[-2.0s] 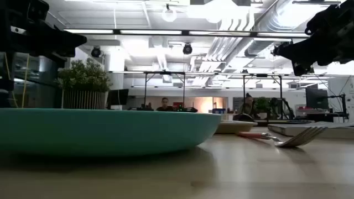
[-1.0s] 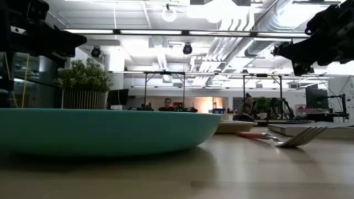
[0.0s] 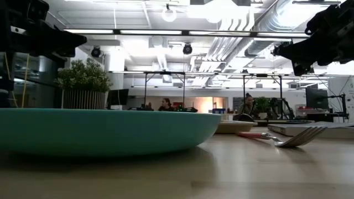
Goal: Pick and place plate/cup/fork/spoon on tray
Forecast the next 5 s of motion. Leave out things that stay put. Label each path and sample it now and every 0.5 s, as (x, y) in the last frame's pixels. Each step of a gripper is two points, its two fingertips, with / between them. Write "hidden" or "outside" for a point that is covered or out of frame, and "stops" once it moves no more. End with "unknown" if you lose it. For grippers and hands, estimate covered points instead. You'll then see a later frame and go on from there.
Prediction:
robot's right gripper: (277, 54)/(277, 54) (277, 54)/(277, 54) (277, 54)/(277, 54) (277, 54)/(277, 54) (276, 34)/(276, 34) outside (353, 0)/(345, 23) outside outside outside outside

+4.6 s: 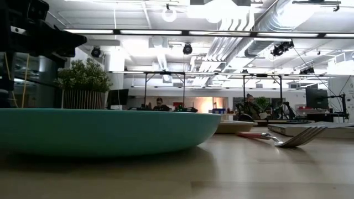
blue patterned cup: hidden hidden hidden (206, 67) (205, 93) (207, 103) (209, 107) stops
robot's right gripper: outside outside (263, 22)/(263, 22) (216, 70)/(216, 70) (214, 92)/(214, 92) (220, 104)/(220, 104) (217, 105)/(218, 105) (215, 105)/(218, 106) (215, 93)/(221, 94) (229, 64)/(234, 66) (235, 16)/(234, 27)

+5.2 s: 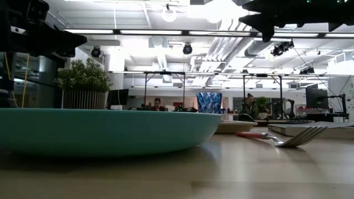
teal plate: (101, 132) (101, 132) (101, 132) (101, 132) (101, 132) (101, 132) (86, 116) (80, 100) (121, 96) (162, 92) (162, 111)
robot's left gripper: (85, 39)/(84, 39) (85, 37)/(85, 37) (86, 11)/(83, 8) (119, 35)/(113, 22) (97, 109)/(99, 103) (93, 130)/(95, 123) (85, 133)/(85, 133) (104, 80)/(104, 80) (141, 45)/(141, 45) (144, 78)/(144, 78) (138, 108)/(138, 108)

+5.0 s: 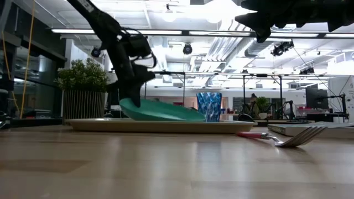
teal plate: (162, 111) (161, 118) (159, 119) stops
robot's left gripper: (138, 108)/(138, 108) (135, 121)/(136, 121) (131, 120)/(134, 121) (133, 110)/(139, 110) (154, 56)/(158, 51) outside outside outside outside stops
robot's right gripper: (240, 7)/(234, 19) (240, 7)/(234, 19) (240, 7)/(234, 19) (240, 7)/(234, 19) (240, 7)/(234, 19) (240, 8)/(234, 20) outside/(234, 1) outside/(233, 6) outside/(232, 8) outside/(231, 9) (241, 72)/(245, 76)

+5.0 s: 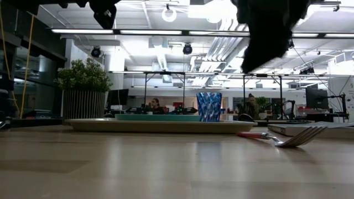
fork with red handle: (282, 137) (282, 137) (275, 124) (267, 107) (259, 90) (219, 84) (178, 77) (169, 73) (169, 71) (154, 84) (144, 43)
robot's left gripper: outside outside outside outside outside (148, 37)/(146, 24) (135, 54)/(131, 40) (137, 72)/(132, 58) (138, 77)/(137, 75) (122, 88)/(121, 87) (115, 48)/(115, 47)
robot's right gripper: (241, 72)/(245, 76) (252, 130)/(261, 131) (255, 142)/(266, 141) (268, 134)/(270, 133) (247, 93)/(247, 93) (196, 97)/(195, 97) (181, 83)/(180, 83) (173, 72)/(173, 72) (175, 74)/(175, 75) (187, 71)/(186, 74) (220, 46)/(219, 50)

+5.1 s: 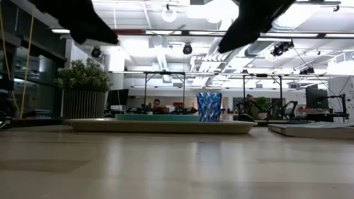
fork with red handle: (143, 32) (151, 31) (159, 31) (170, 32) (187, 39) (165, 37) (157, 34) (157, 34) (144, 39) (118, 78) (113, 98)
robot's left gripper: (119, 39)/(119, 38) (147, 42)/(148, 41) (151, 43)/(152, 42) (151, 42)/(153, 41) (136, 18)/(138, 8) (152, 39)/(149, 22) (156, 48)/(154, 31) (157, 52)/(156, 51) (140, 61)/(140, 61) (105, 103)/(105, 103) (103, 119)/(103, 119)
robot's right gripper: (216, 47)/(217, 52) (192, 22)/(197, 32) (183, 15)/(189, 25) (182, 25)/(183, 25) (201, 17)/(201, 17) (170, 15)/(170, 15) (171, 7)/(171, 7) (171, 8)/(171, 8) (192, 9)/(194, 14) (201, 21)/(204, 26) (200, 24)/(203, 30)

